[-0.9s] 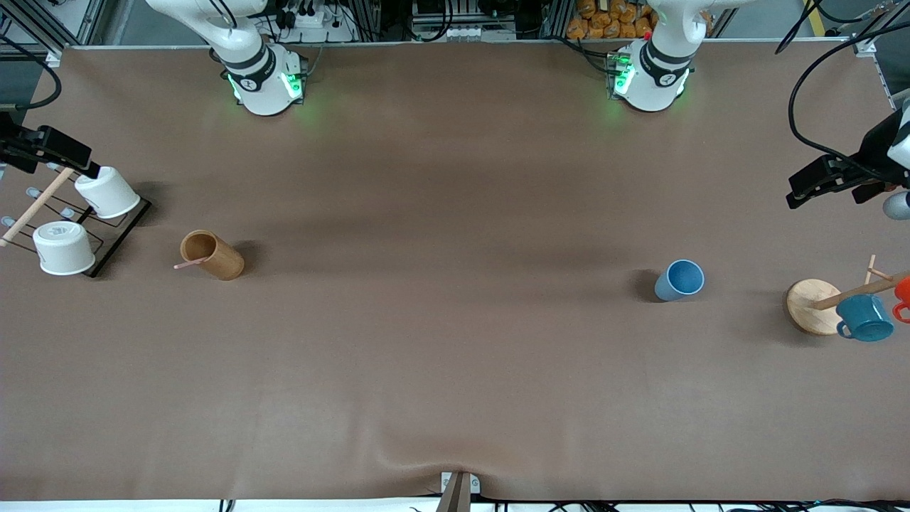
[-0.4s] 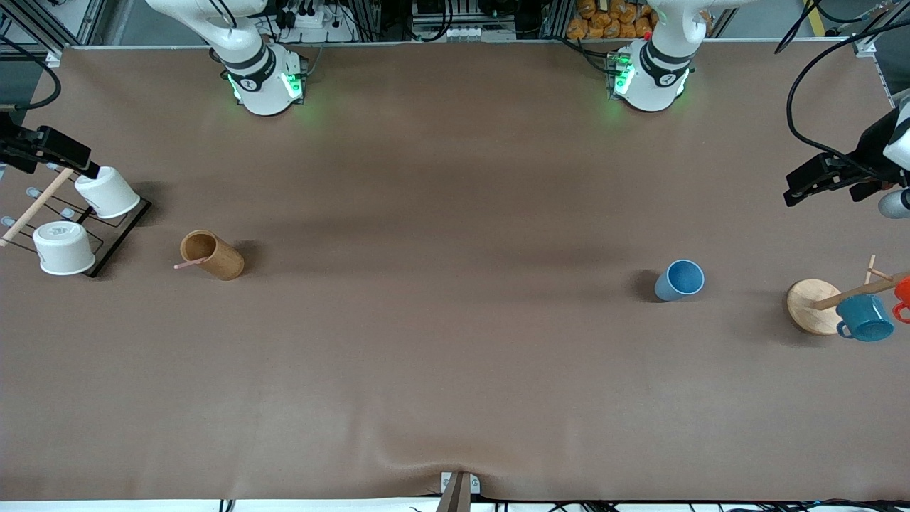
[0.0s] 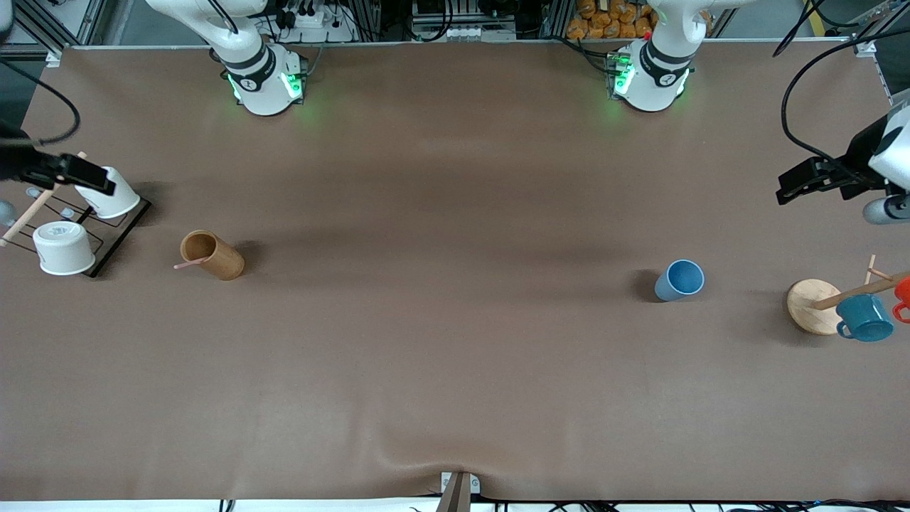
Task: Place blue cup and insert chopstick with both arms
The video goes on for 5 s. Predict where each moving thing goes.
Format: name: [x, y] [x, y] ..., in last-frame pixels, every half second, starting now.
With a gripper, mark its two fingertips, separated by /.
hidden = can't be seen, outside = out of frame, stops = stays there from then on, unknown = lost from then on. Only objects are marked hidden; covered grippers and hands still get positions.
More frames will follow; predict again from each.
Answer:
blue cup: [680, 280] [680, 280] [680, 280] [680, 280] [680, 280] [676, 280] [628, 276] [525, 255] [441, 238] hidden hidden
pink chopstick: [202, 260] [202, 260] [202, 260] [202, 260] [202, 260] [202, 260] [200, 259] [191, 254] [166, 246] [191, 233] [280, 225]
robot's left gripper: [781, 200]/[840, 195] [759, 228]/[810, 222] [730, 266]/[775, 261] [697, 278]/[737, 275] [689, 277]/[722, 274] [686, 281]/[694, 280] [644, 279]/[646, 279] [538, 255]/[541, 255] [453, 233]/[455, 233] [448, 237]/[460, 236] [459, 265]/[498, 256]
robot's right gripper: [56, 184]/[111, 189] [107, 233]/[155, 238] [138, 259]/[182, 264] [157, 263]/[199, 267] [167, 263]/[198, 266] [177, 263]/[192, 265] [183, 261]/[187, 262] [175, 256]/[180, 256] [133, 243]/[138, 243] [157, 227]/[163, 226] [259, 226]/[264, 224]

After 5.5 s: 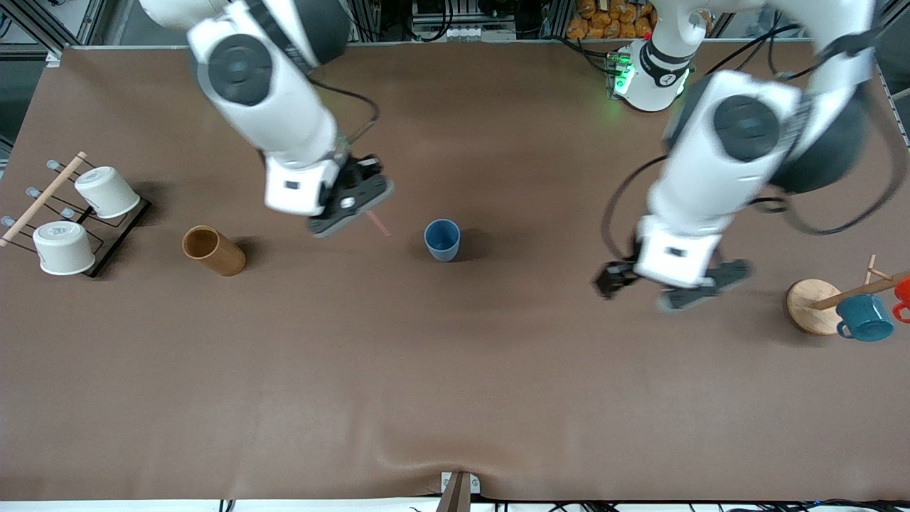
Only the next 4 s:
pink chopstick: [371, 216] [404, 217] [429, 224] [438, 234] [441, 243] stops
robot's left gripper: [609, 295]/[654, 275] [717, 261]/[770, 243] [761, 235]/[820, 225] [773, 215]/[834, 206] [782, 203]/[844, 195] [780, 202]/[842, 195] [778, 202]/[840, 195] stops
robot's right gripper: [360, 205]/[365, 202] [406, 199]/[410, 196] [424, 212]/[428, 209] [427, 217]/[430, 214] [420, 226]/[436, 214] [382, 235]/[423, 209] [209, 243]/[263, 226] [59, 190]/[119, 183] [21, 160]/[79, 163]

